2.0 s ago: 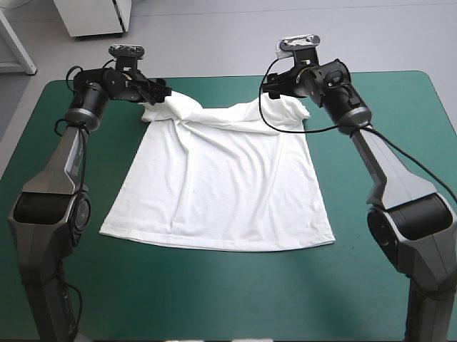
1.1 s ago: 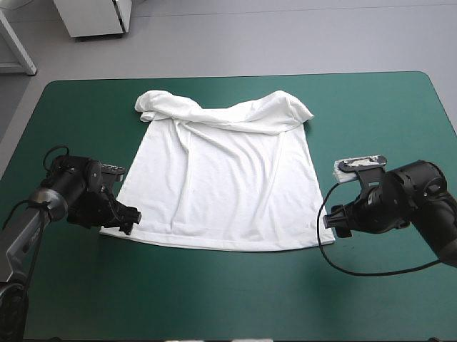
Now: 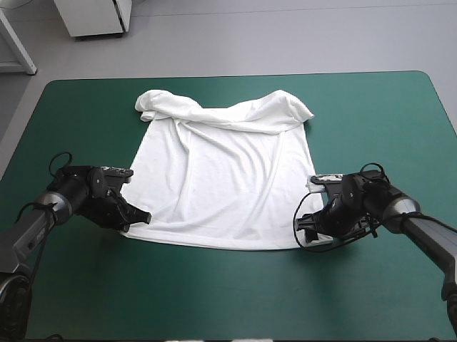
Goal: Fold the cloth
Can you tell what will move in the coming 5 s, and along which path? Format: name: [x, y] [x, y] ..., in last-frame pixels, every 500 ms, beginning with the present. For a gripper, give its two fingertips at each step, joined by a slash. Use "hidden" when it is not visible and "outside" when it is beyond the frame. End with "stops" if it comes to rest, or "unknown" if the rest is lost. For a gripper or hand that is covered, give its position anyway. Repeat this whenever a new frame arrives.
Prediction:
white T-shirt: [222, 176] [222, 175] [220, 137] [221, 102] [226, 116] [219, 105] [215, 61] [226, 113] [226, 162] [232, 202] [231, 210]
left gripper: [126, 229]/[127, 227] [127, 227]/[128, 225] [102, 135]/[104, 132] [59, 53]/[60, 50] outside outside outside [144, 143]/[146, 141] [132, 207]/[133, 205] [119, 280]/[120, 277] [119, 302]/[121, 299]
right gripper: [310, 240]/[308, 222] [315, 231]/[314, 228] [323, 133]/[322, 130] [341, 38]/[341, 35] outside outside outside [296, 145]/[295, 143] [328, 220]/[327, 217] [354, 293]/[354, 290] [352, 307]/[352, 303]

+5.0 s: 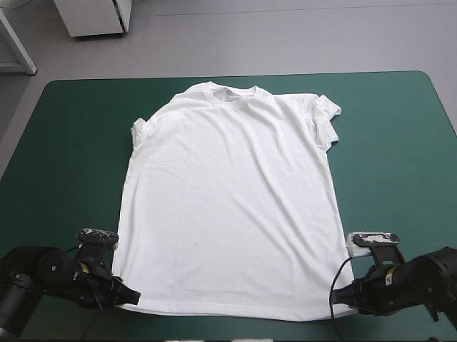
white T-shirt: [231, 209] [229, 211] [229, 211] [229, 211] [229, 211] [228, 193] [227, 160] [226, 128] [223, 87] [221, 77] [225, 133]
left gripper: [119, 303]/[121, 300] [120, 287]/[128, 265] [133, 226]/[139, 209] [143, 174]/[147, 162] [140, 173]/[143, 168] [127, 150]/[128, 148] [105, 110]/[107, 108] [83, 71]/[85, 68] [87, 36]/[88, 34] [110, 42]/[112, 40] [131, 129]/[132, 127]
right gripper: [353, 307]/[352, 304] [342, 297]/[338, 273] [336, 270]/[332, 247] [328, 239]/[325, 218] [312, 194]/[310, 176] [313, 150]/[311, 136] [327, 107]/[326, 97] [341, 64]/[340, 59] [337, 33]/[336, 31] [320, 48]/[319, 46] [310, 129]/[310, 127]

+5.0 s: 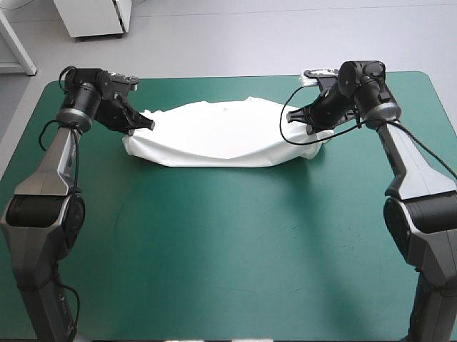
white T-shirt: [225, 135] [225, 165] [226, 199] [226, 203] [226, 204] [226, 204] [227, 204] [226, 204] [229, 204] stops
left gripper: [131, 133]/[133, 130] [116, 198]/[118, 195] [111, 239]/[113, 233] [114, 210]/[119, 196] [107, 200]/[113, 183] [112, 207]/[119, 189] [115, 205]/[117, 200] [105, 194]/[106, 191] [128, 186]/[130, 183] [152, 185]/[155, 178] [165, 185]/[171, 172]
right gripper: [310, 132]/[309, 130] [328, 196]/[327, 193] [338, 232]/[337, 225] [339, 214]/[336, 198] [339, 210]/[335, 190] [340, 214]/[336, 194] [339, 212]/[335, 192] [339, 210]/[336, 190] [339, 206]/[335, 186] [339, 202]/[336, 183] [340, 199]/[336, 181]

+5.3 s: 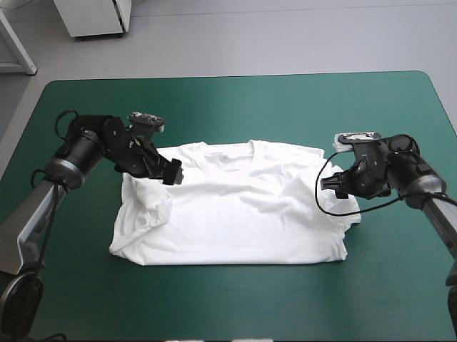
white T-shirt: [232, 204] [232, 204] [232, 204] [234, 203] [225, 204] [224, 204] [224, 204] [225, 204] [224, 201] [222, 192] [219, 182]
left gripper: [172, 185]/[179, 168] [153, 165]/[162, 147] [141, 166]/[150, 146] [142, 166]/[150, 146] [142, 171]/[151, 151] [131, 211]/[140, 193] [135, 255]/[144, 237] [142, 257]/[148, 246] [139, 246]/[141, 244] [136, 224]/[138, 222] [133, 202]/[134, 200]
right gripper: [340, 197]/[337, 180] [336, 200]/[335, 185] [343, 194]/[343, 191] [347, 188]/[346, 184] [280, 202]/[277, 184] [328, 232]/[323, 210] [341, 257]/[335, 234] [327, 258]/[322, 237] [313, 246]/[310, 228] [312, 220]/[310, 207] [312, 194]/[310, 187]

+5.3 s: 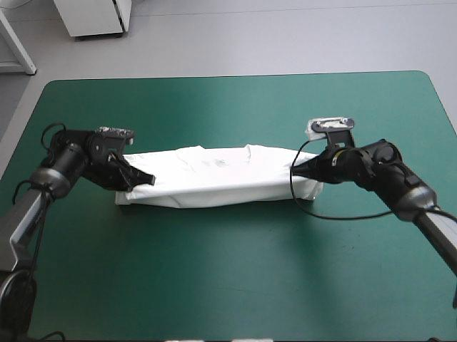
white T-shirt: [218, 177] [217, 170] [216, 163] [216, 163] [216, 163] [216, 163] [216, 163] [216, 157] [216, 149] [214, 149] [207, 150]
left gripper: [131, 188]/[132, 186] [134, 169]/[137, 161] [139, 151]/[143, 137] [165, 155]/[168, 146] [191, 159]/[193, 156] [203, 165]/[205, 163] [207, 172]/[208, 170] [209, 172]/[211, 170] [219, 174]/[221, 172] [211, 176]/[212, 174] [168, 172]/[169, 170]
right gripper: [311, 177]/[311, 175] [299, 161]/[299, 151] [287, 145]/[287, 129] [295, 152]/[297, 136] [303, 159]/[306, 142] [300, 164]/[303, 147] [289, 167]/[293, 152] [286, 151]/[287, 148] [271, 123]/[272, 120] [255, 119]/[256, 116] [244, 120]/[245, 117]

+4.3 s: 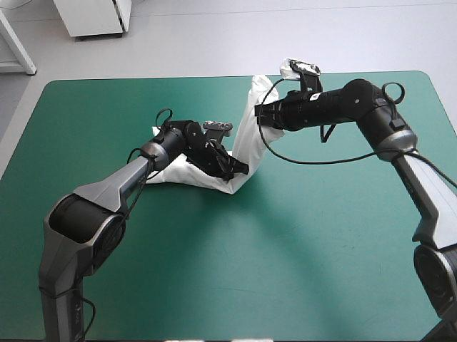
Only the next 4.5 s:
white T-shirt: [216, 148] [210, 150] [198, 153] [187, 162] [185, 166] [184, 166] [184, 165] [234, 166] [309, 168] [364, 170]
left gripper: [228, 178]/[230, 176] [186, 174]/[187, 172] [148, 196]/[149, 194] [130, 236]/[131, 234] [127, 244]/[128, 242] [124, 246]/[126, 244] [122, 248]/[123, 246] stops
right gripper: [260, 118]/[261, 115] [249, 119]/[249, 116] [212, 124]/[213, 121] [175, 138]/[175, 130] [185, 153]/[186, 140] [201, 163]/[201, 154] [217, 173]/[216, 168] [273, 178]/[273, 175] [349, 181]/[350, 179] [405, 184]/[406, 181]

